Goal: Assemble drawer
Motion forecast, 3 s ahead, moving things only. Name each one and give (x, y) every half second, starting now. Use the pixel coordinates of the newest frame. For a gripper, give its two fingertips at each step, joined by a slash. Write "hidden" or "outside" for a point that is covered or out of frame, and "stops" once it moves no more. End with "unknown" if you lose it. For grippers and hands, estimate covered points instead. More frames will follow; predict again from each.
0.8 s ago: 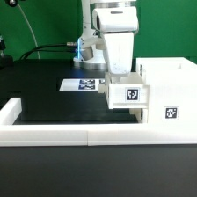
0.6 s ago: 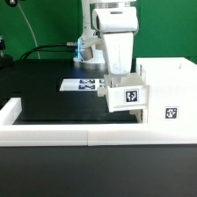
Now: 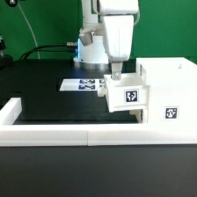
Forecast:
white drawer with knob: (126, 92) (126, 92) (126, 91) (127, 91) (143, 90) (156, 90) (161, 90)
gripper: (116, 80)/(113, 73) (91, 64)/(88, 60) (74, 86)/(72, 78) (89, 91)/(89, 81) (107, 92)/(106, 81) (121, 92)/(121, 81) (126, 92)/(127, 80)

